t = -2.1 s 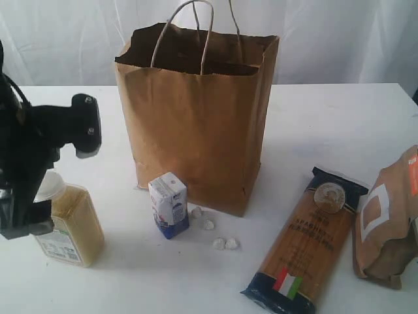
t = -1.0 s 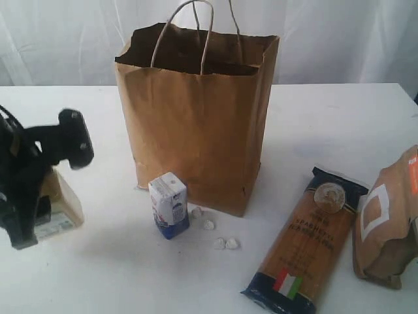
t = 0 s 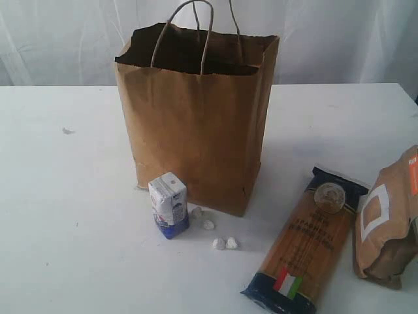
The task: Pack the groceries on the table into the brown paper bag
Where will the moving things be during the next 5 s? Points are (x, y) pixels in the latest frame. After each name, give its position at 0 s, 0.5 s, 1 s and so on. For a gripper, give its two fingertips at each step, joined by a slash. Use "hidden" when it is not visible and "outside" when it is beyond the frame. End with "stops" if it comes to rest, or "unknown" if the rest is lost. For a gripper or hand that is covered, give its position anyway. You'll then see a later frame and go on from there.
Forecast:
yellow grain bottle with white cap: hidden (106, 11) (148, 24) (168, 36) (187, 40) (203, 48) (206, 73) (207, 91) (223, 99) (250, 92) (245, 95)
robot's left gripper: outside outside (136, 4)/(170, 12) (160, 56)/(188, 64) (181, 58)/(209, 63) (189, 41)/(217, 42) (203, 80)/(231, 80) (203, 83)/(234, 81) (212, 72)/(248, 65) (215, 62)/(251, 53) (208, 52)/(244, 46)

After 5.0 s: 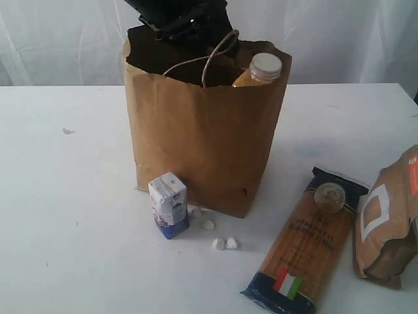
robot's left gripper: (208, 52)/(244, 46) (188, 32)/(223, 29) (162, 14)/(164, 14) outside (40, 48)/(43, 48) (14, 203)/(17, 203) (9, 203)/(12, 204) (9, 204)/(12, 204) (9, 204)/(12, 204) (10, 205)/(13, 205) outside

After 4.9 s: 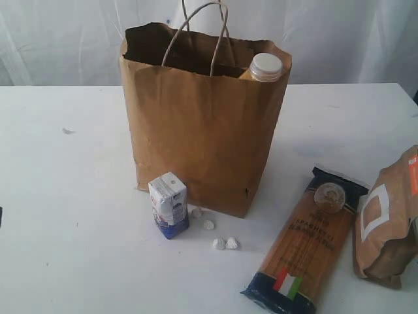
robot's left gripper: outside/(1, 213) outside outside stops

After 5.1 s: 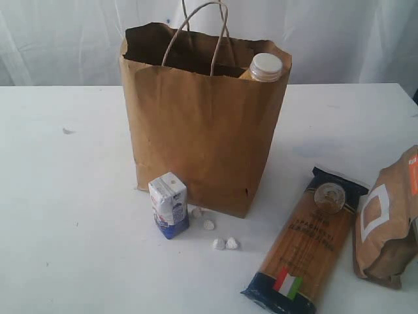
small blue and white milk carton: (169, 205) (169, 205) (169, 205) (169, 205) (169, 205) (169, 205) (169, 205) (164, 202) (137, 172) (85, 59) (168, 6)
robot's right gripper: outside outside outside outside (215, 220)/(249, 190) (142, 208)/(180, 174) (150, 211)/(187, 178) (153, 215)/(179, 192) (121, 193)/(149, 170) (61, 19)/outside outside

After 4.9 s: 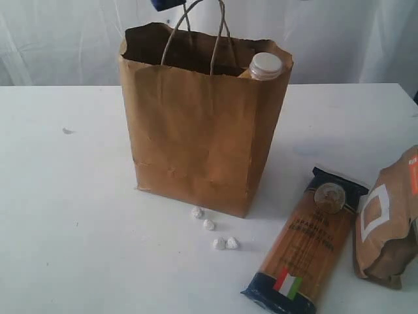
small blue and white milk carton: (167, 1) (172, 25) (178, 48) (155, 1) (162, 29) (169, 57) (169, 68) stops
robot's right gripper: outside (154, 31)/(181, 14) (163, 25)/(190, 7) outside (139, 54)/(166, 35) (145, 63)/(177, 43) (143, 46)/(178, 25) (143, 28)/(180, 7) outside outside outside

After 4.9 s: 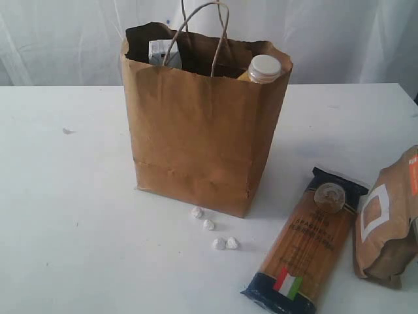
robot's right gripper: outside outside (383, 193)/(404, 179) (335, 256)/(356, 244) (314, 239)/(333, 223) (306, 225)/(324, 200) (299, 235)/(318, 218) (266, 239)/(311, 211) (237, 270)/(265, 241) (235, 258)/(254, 241) (224, 246)/(242, 231)

